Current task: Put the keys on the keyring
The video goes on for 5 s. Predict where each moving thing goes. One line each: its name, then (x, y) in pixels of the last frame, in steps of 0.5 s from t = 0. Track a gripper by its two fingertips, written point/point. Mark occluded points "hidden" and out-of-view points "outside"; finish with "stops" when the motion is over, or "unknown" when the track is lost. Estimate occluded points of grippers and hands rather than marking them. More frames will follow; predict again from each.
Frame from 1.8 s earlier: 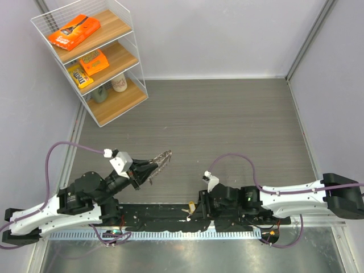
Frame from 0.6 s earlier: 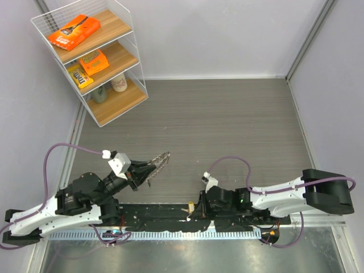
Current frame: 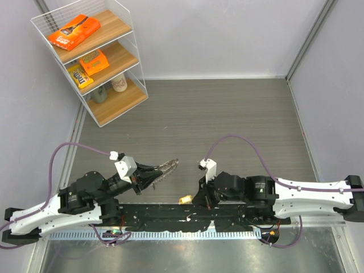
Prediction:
large metal keyring with small rings: (164, 171) (171, 176) (171, 175) (169, 174) (169, 173) (170, 173) (170, 173) (170, 173) (171, 173) (173, 173) (182, 170)
key with yellow tag: (186, 200) (196, 191) (204, 187) (204, 184) (205, 183) (204, 183) (203, 183) (203, 183) (202, 183) (209, 182) (207, 186)
robot's left gripper: (161, 168)/(163, 171) (170, 176)/(171, 179) (167, 172)/(168, 175) (167, 170)/(168, 172) (168, 169)/(169, 172) (168, 169)/(170, 172) (168, 169)/(170, 172) (169, 169)/(170, 172) (169, 170)/(171, 172) (170, 170)/(172, 173) (179, 169)/(180, 172)
robot's right gripper: (194, 202)/(194, 201) (203, 191)/(203, 191) (215, 190)/(215, 190) (208, 184)/(216, 182) (212, 180)/(218, 179) (211, 183)/(217, 181) (206, 184)/(211, 183) (210, 186)/(212, 185) (209, 186)/(209, 186) (211, 179)/(211, 179) (209, 182)/(209, 182)

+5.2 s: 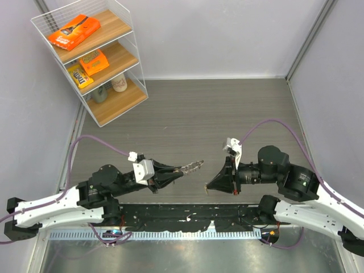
large metal keyring with small rings: (187, 169) (189, 166) (190, 162) (191, 161) (191, 161) (191, 161) (192, 156) (195, 156) (197, 156) (198, 158) (198, 159)
key with yellow tag: (206, 188) (192, 190) (189, 182) (187, 179) (187, 180) (183, 181) (185, 180) (181, 181) stops
robot's left gripper: (182, 169)/(183, 172) (185, 168)/(186, 171) (187, 168)/(187, 171) (187, 168)/(188, 172) (187, 169)/(188, 172) (188, 168)/(189, 171) (189, 161)/(191, 164) (188, 161)/(189, 165) (187, 163)/(189, 166) (188, 164)/(189, 168) (190, 165)/(191, 168)
robot's right gripper: (207, 186)/(207, 186) (195, 186)/(195, 186) (191, 173)/(191, 173) (190, 172)/(191, 172) (188, 173)/(188, 173) (184, 176)/(184, 176) (178, 171)/(179, 171) (173, 173)/(174, 171) (173, 174)/(176, 170) (180, 173)/(184, 167) (185, 172)/(189, 165)

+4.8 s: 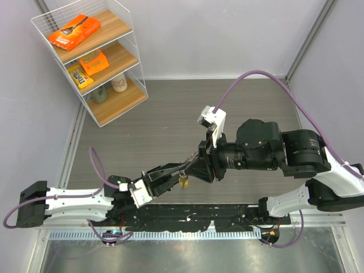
key with yellow tag: (183, 181) (180, 183) (178, 184) hidden hidden hidden hidden (176, 181) (176, 181) (177, 181) hidden
robot's right gripper: (186, 172)/(189, 165) (187, 171)/(191, 160) (189, 171)/(190, 156) (184, 178)/(180, 163) (184, 178)/(179, 165) (177, 178)/(172, 164) (174, 175)/(169, 162) (181, 178)/(177, 166) (182, 177)/(179, 168) (183, 177)/(181, 169) (184, 175)/(182, 171)

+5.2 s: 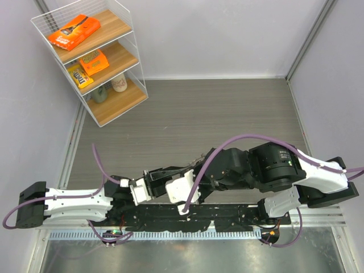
large metal keyring with small rings: (203, 163) (203, 164) (188, 187) (186, 191) (197, 175) (197, 175) (193, 187) (197, 182) (194, 185) (191, 190) (191, 189)
key with yellow tag: hidden hidden (184, 168) hidden hidden (191, 176) (191, 181) (193, 180) (192, 181) stops
robot's left gripper: (192, 169)/(193, 173) (192, 171)/(193, 174) (186, 172)/(187, 178) (167, 171)/(169, 178) (176, 173)/(178, 181) (184, 178)/(186, 189) (190, 176)/(191, 188) (193, 180)/(193, 180) (191, 180)/(191, 180) (190, 180)/(190, 181) (188, 181)/(188, 181)
robot's right gripper: (184, 175)/(183, 172) (184, 175)/(183, 174) (185, 174)/(185, 174) (195, 172)/(195, 171) (196, 172)/(196, 172) (197, 171)/(197, 171) (195, 177)/(195, 176) (196, 180)/(196, 179) (194, 180)/(194, 180) (193, 180)/(193, 180) (192, 180)/(192, 178)

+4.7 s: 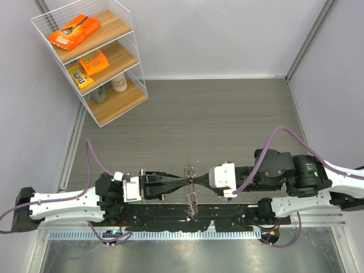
large metal keyring with small rings: (191, 191) (192, 187) (191, 187) (189, 187) (189, 187) (189, 187) (189, 186) (188, 189) (190, 183) stops
robot's right gripper: (193, 180)/(193, 180) (191, 180)/(191, 177) (187, 179)/(187, 179) (186, 180)/(186, 180) (189, 180)/(189, 180) (189, 176)/(189, 176) (186, 179)/(186, 178) (186, 181)/(186, 181) (184, 179)/(184, 179) stops

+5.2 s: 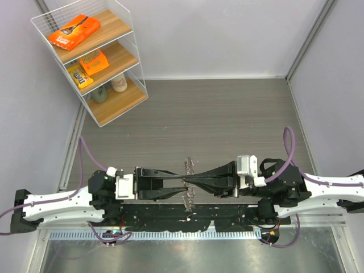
large metal keyring with small rings: (189, 185) (186, 187) (187, 186) (188, 186) (190, 189) (191, 192) (194, 194) (189, 193) (186, 195) (187, 197) (184, 199)
robot's left gripper: (187, 178)/(188, 188) (183, 177)/(184, 187) (186, 178)/(187, 187) (187, 179)/(188, 184) (189, 179)/(189, 180) (189, 181)/(189, 181) (193, 184)/(193, 185) (186, 185)/(186, 185) (186, 191)/(186, 192) stops
robot's right gripper: (185, 177)/(185, 177) (183, 179)/(183, 178) (183, 179)/(183, 179) (182, 180)/(182, 180) (182, 180)/(182, 179) (184, 185)/(184, 180) (194, 186)/(194, 173) (203, 182)/(204, 170) (192, 191)/(192, 180) (189, 195)/(189, 184) (187, 192)/(187, 192)

